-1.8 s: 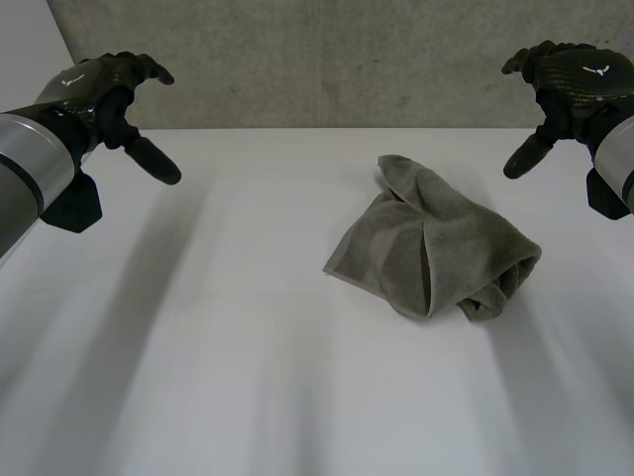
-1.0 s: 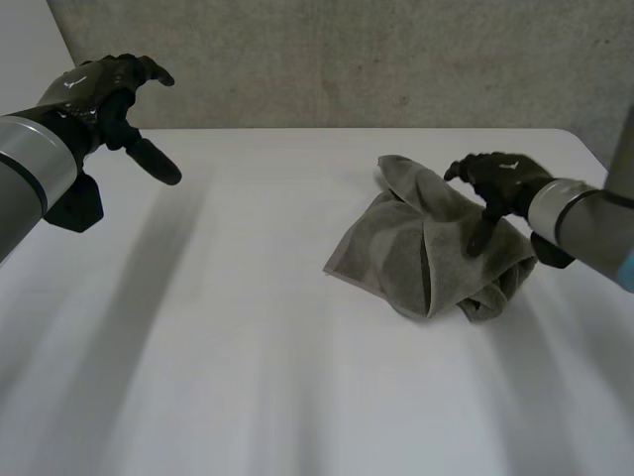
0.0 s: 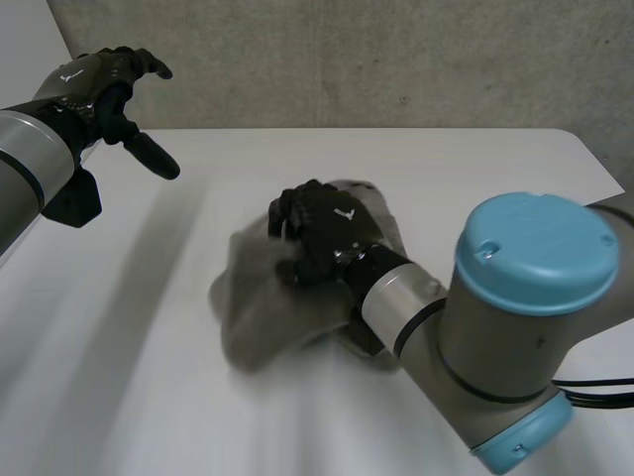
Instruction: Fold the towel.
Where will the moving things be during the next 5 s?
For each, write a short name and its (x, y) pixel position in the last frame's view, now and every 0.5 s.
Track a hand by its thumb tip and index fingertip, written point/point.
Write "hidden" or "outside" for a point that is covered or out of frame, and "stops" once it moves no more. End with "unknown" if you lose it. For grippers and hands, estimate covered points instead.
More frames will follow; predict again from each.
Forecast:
gray towel: (307, 275) (302, 296) (297, 314) (345, 283) (379, 265) (364, 267) (338, 265) (312, 263) (313, 270) (314, 276) (316, 277)
left robot hand: (173, 174)/(168, 75) (155, 252)/(155, 160) (141, 319)/(144, 233) (195, 337)/(210, 245) (288, 345)/(315, 255) (307, 335)/(333, 263) (273, 317)/(293, 267) (240, 299)/(253, 272) (240, 326)/(252, 300) (238, 348)/(251, 324) (226, 344)/(239, 320)
right robot hand: (282, 272)/(274, 233) (260, 304)/(240, 276) (236, 345)/(206, 329) (337, 286)/(317, 269) (418, 253)/(404, 225) (422, 273)/(407, 244) (421, 277)/(406, 252) (420, 281)/(405, 261) (400, 293)/(373, 254) (382, 286)/(351, 238) (390, 253)/(373, 220)

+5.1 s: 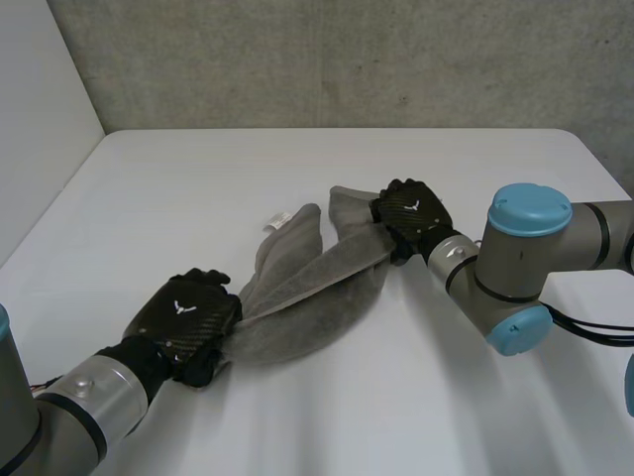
gray towel: (316, 277) (331, 268) (349, 279) (358, 283) (361, 283) (355, 269) (341, 247) (328, 225) (322, 240) (340, 228) (331, 191)
left robot hand: (224, 343)/(236, 318) (218, 321)/(231, 297) (223, 338)/(237, 312) (215, 337)/(228, 312) (198, 324)/(209, 301) (186, 301)/(196, 278) (177, 270)/(186, 248) (168, 239)/(175, 217) (128, 214)/(136, 194) (171, 193)/(177, 174) (151, 182)/(159, 163)
right robot hand: (392, 250)/(377, 218) (474, 200)/(467, 183) (515, 230)/(506, 212) (537, 249)/(525, 230) (548, 260)/(531, 241) (541, 257)/(523, 237) (524, 243)/(507, 223) (506, 229)/(491, 209) (545, 206)/(532, 190) (509, 166)/(497, 151) (512, 159)/(502, 144)

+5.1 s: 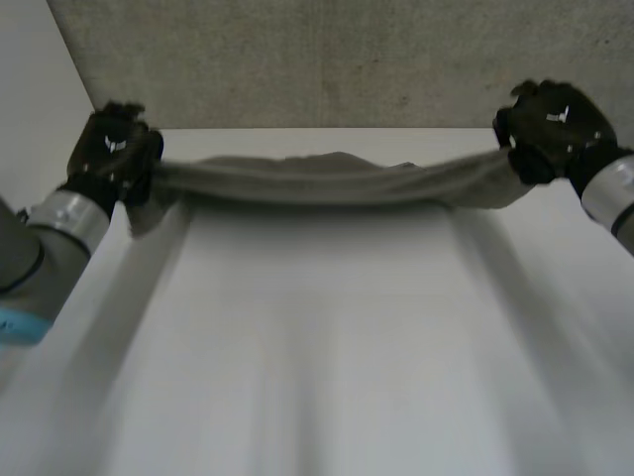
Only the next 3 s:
gray towel: (329, 183) (325, 221) (332, 259) (326, 250) (324, 257) stops
left robot hand: (148, 179)/(156, 161) (99, 222)/(108, 202) (152, 221)/(160, 203) (177, 214)/(188, 188) (172, 235)/(195, 172) (142, 229)/(162, 145) (166, 285)/(179, 199)
right robot hand: (512, 158)/(503, 143) (559, 172)/(548, 155) (526, 208)/(515, 194) (500, 203)/(488, 183) (499, 218)/(478, 172) (511, 246)/(486, 164) (506, 314)/(484, 269)

